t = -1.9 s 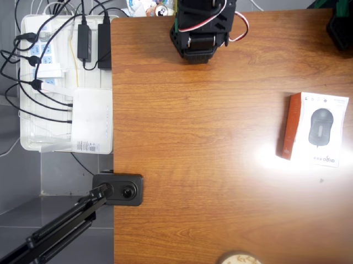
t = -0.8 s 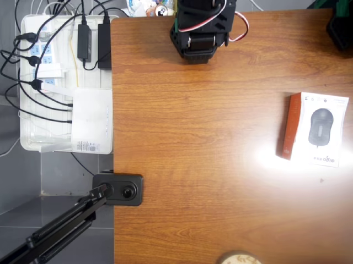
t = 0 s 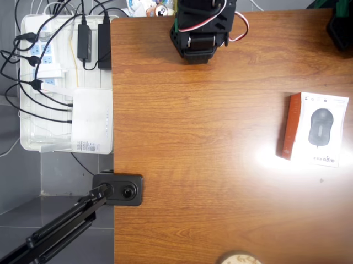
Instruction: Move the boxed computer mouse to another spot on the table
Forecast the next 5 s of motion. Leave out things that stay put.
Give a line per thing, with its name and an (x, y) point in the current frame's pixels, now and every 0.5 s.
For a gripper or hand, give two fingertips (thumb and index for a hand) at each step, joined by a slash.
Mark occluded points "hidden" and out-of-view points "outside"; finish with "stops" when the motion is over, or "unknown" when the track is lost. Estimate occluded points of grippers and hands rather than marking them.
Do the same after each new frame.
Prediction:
black robot gripper: (198, 55)/(197, 61) (198, 55)/(197, 61) (198, 55)/(197, 61) (198, 55)/(197, 61) (200, 60)/(199, 65) (210, 85)/(212, 90) (306, 116)/(345, 75) (332, 120)/(352, 91) (291, 101)/(352, 104) (282, 96)/(352, 112) (277, 100)/(348, 127)

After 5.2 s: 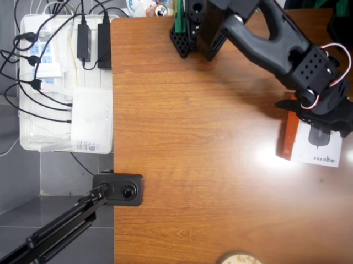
boxed computer mouse: (316, 129) (316, 130) (316, 130) (320, 131) (311, 150) (246, 183) (167, 169) (152, 131) (152, 128) (149, 130) (147, 132)
black robot gripper: (275, 104)/(345, 135) (289, 103)/(352, 126) (286, 99)/(350, 122) (297, 104)/(352, 125) (298, 123)/(342, 146) (251, 153)/(274, 189) (186, 148)/(182, 190) (169, 113)/(161, 158) (169, 110)/(161, 155) (167, 112)/(159, 157) (167, 114)/(157, 158)
human hand: outside outside outside outside outside outside outside outside (351, 121)/(350, 139) (342, 121)/(350, 145) outside

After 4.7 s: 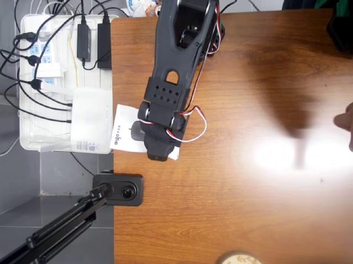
boxed computer mouse: (147, 132) (148, 132) (148, 132) (152, 132) (156, 131) stops
black robot gripper: (167, 114)/(157, 158) (167, 114)/(157, 159) (167, 114)/(158, 159) (169, 108)/(157, 161) (166, 115)/(151, 180) (150, 138)/(125, 201) (153, 141)/(134, 187) (171, 138)/(166, 157) (178, 127)/(177, 134) (183, 102)/(182, 108) (191, 70)/(189, 76)

